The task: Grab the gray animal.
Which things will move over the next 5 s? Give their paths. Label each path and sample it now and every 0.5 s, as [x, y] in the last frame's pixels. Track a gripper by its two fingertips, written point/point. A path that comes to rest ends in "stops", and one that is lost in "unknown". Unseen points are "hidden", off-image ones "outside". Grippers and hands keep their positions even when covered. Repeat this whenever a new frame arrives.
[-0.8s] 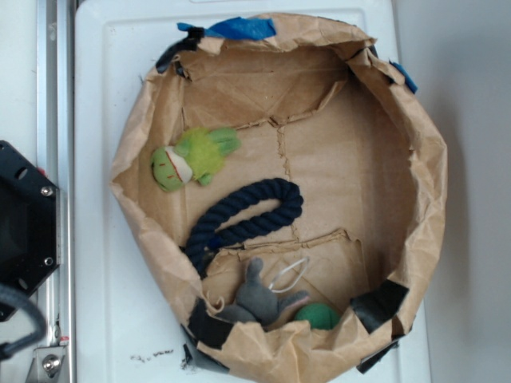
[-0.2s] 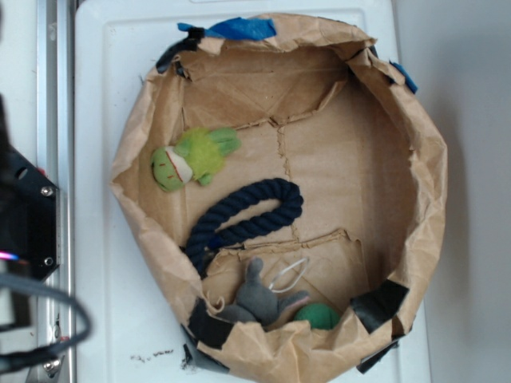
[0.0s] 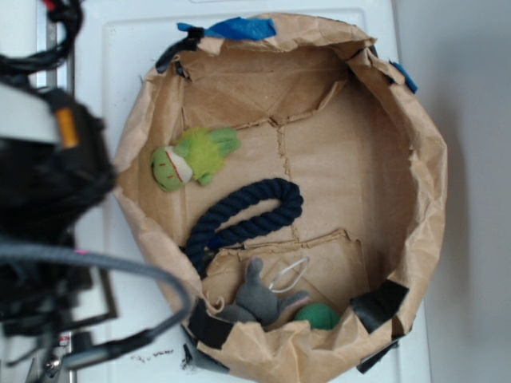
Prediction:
robot's right gripper: [77, 176]/[92, 297] [168, 181]/[218, 275] [202, 199]/[256, 270] [208, 211]/[262, 267] [209, 259]/[267, 311] [219, 291]/[280, 343] [221, 297]/[281, 350] [221, 298]/[281, 350] [214, 320]/[271, 372] [240, 329]/[293, 378] [257, 319]/[296, 358]

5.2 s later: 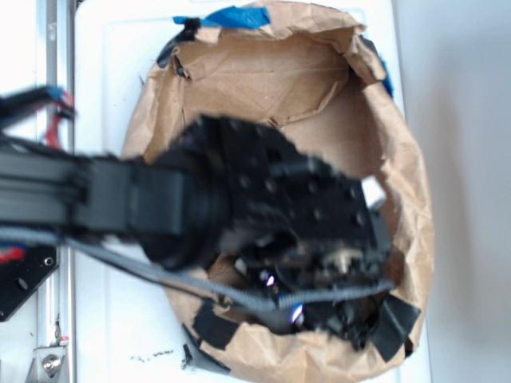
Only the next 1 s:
gray plush bunny: [292, 293] [312, 228] [289, 203]
robot's right gripper: [272, 298]/[310, 340] [294, 222]/[333, 276] [268, 189]/[298, 252]

